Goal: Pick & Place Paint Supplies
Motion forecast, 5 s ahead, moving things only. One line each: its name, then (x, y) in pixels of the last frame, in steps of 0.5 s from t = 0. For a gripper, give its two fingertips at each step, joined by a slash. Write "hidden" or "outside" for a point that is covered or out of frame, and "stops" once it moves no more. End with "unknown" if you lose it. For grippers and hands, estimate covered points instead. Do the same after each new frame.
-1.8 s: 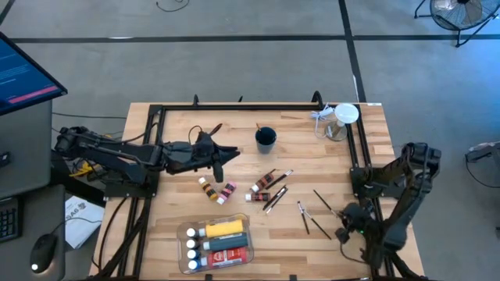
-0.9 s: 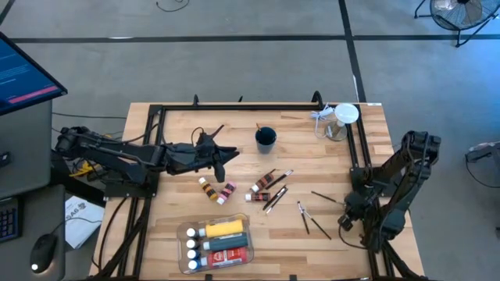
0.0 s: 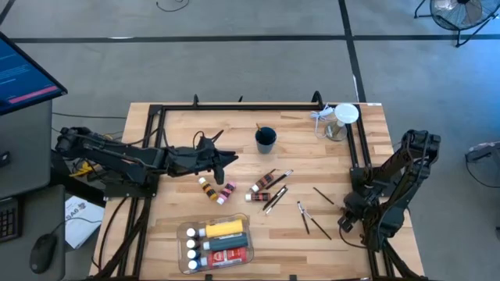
thin dark paintbrush: (327, 198) (327, 199) (327, 200) (327, 200) (327, 200) (327, 200) (326, 196) (324, 189) (323, 182) (317, 175) (294, 153)
robot's left gripper: (236, 154)/(236, 154) (237, 155)/(237, 155) (237, 156)/(237, 156) (237, 157)/(237, 157) (237, 158)/(237, 158) (237, 158)/(237, 158) (238, 158)/(238, 158) (238, 163)/(238, 163) (238, 178)/(238, 178) (237, 183)/(237, 183) (236, 188)/(236, 188)
robot's right gripper: (342, 208)/(345, 205) (339, 212)/(342, 208) (335, 212)/(339, 209) (333, 217)/(337, 213) (334, 215)/(337, 211) (335, 216)/(338, 212) (337, 214)/(337, 214) (342, 210)/(342, 210) (337, 198)/(337, 198) (326, 183)/(326, 183) (307, 162)/(307, 162)

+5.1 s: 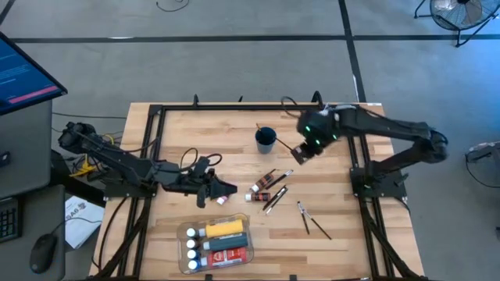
thin dark paintbrush: (289, 148) (281, 142) (273, 136) (268, 135) (264, 134) stops
robot's left gripper: (236, 188)/(236, 188) (235, 186)/(235, 186) (234, 186)/(234, 186) (233, 186)/(233, 186) (233, 186)/(233, 186) (237, 172)/(237, 172) (240, 155)/(240, 155) (243, 139)/(243, 139) (252, 153)/(252, 153) stops
robot's right gripper: (300, 156)/(300, 156) (292, 149)/(292, 149) (282, 144)/(282, 144) (284, 137)/(285, 137) (282, 139)/(285, 136) (284, 145)/(286, 141) (301, 158)/(303, 151) (312, 180)/(315, 174) (318, 202)/(319, 196) (320, 199)/(321, 192) (317, 195)/(319, 189)

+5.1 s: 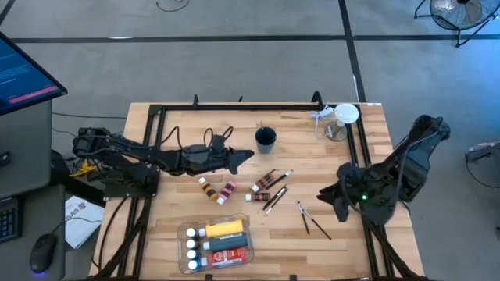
black paintbrush with silver ferrule: (303, 218) (303, 218) (303, 218) (303, 218) (303, 218) (303, 218) (303, 218) (304, 218) (305, 217) (293, 180) (277, 134)
robot's left gripper: (252, 153)/(252, 153) (255, 163)/(255, 163) (252, 188)/(252, 188) (248, 195)/(248, 195) stops
robot's right gripper: (317, 195)/(319, 190) (315, 207)/(319, 203) (302, 207)/(306, 204) (300, 209)/(304, 206) (296, 206)/(305, 203) (293, 207)/(303, 203) (296, 204)/(302, 202) (297, 203)/(300, 202) (298, 202)/(298, 202) (283, 183)/(284, 183) (273, 112)/(273, 112)

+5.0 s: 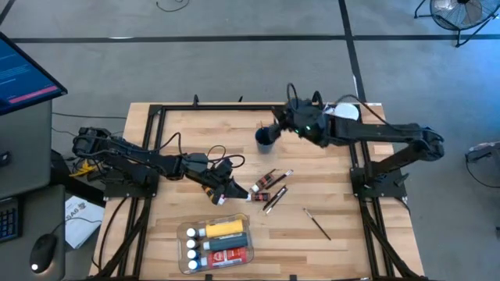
black paintbrush with silver ferrule: (276, 131) hidden hidden hidden hidden (266, 137) stops
robot's right gripper: (273, 110)/(273, 110) (252, 113)/(252, 113) (259, 120)/(259, 120) (259, 125)/(262, 123) (259, 128)/(267, 123) (298, 165)/(303, 160) (313, 202)/(317, 197) (306, 214)/(312, 206) (302, 212)/(307, 205) (297, 211)/(303, 204) (305, 214)/(311, 207)

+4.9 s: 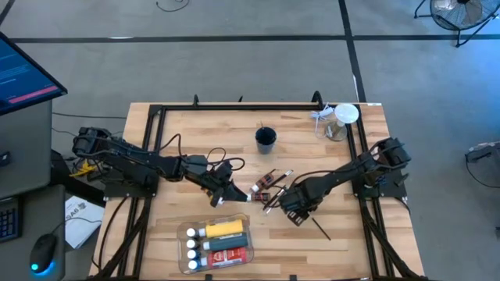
long thin paintbrush: (317, 224) (317, 224) (311, 216) (305, 208) (295, 194) (283, 168) (272, 142) (265, 127) (264, 130) stops
robot's right gripper: (304, 213)/(311, 206) (303, 211)/(308, 207) (305, 209)/(305, 208) (304, 208)/(304, 208) (288, 182)/(288, 182) (277, 107)/(277, 107) (265, 106)/(265, 106) (264, 113)/(264, 113) (262, 121)/(264, 119) (266, 115)/(271, 111) (290, 153)/(294, 151)

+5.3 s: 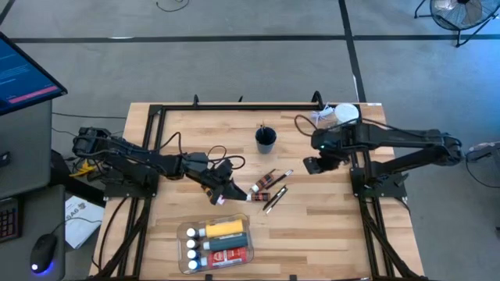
robot's left gripper: (246, 198)/(246, 198) (248, 189)/(248, 189) (250, 185)/(250, 185) stops
robot's right gripper: (311, 172)/(316, 170) (303, 180)/(303, 174) (303, 180)/(301, 174) (303, 186)/(301, 180) (310, 171)/(309, 165) (303, 179)/(302, 173) (300, 180)/(299, 174) (295, 173)/(294, 168) stops

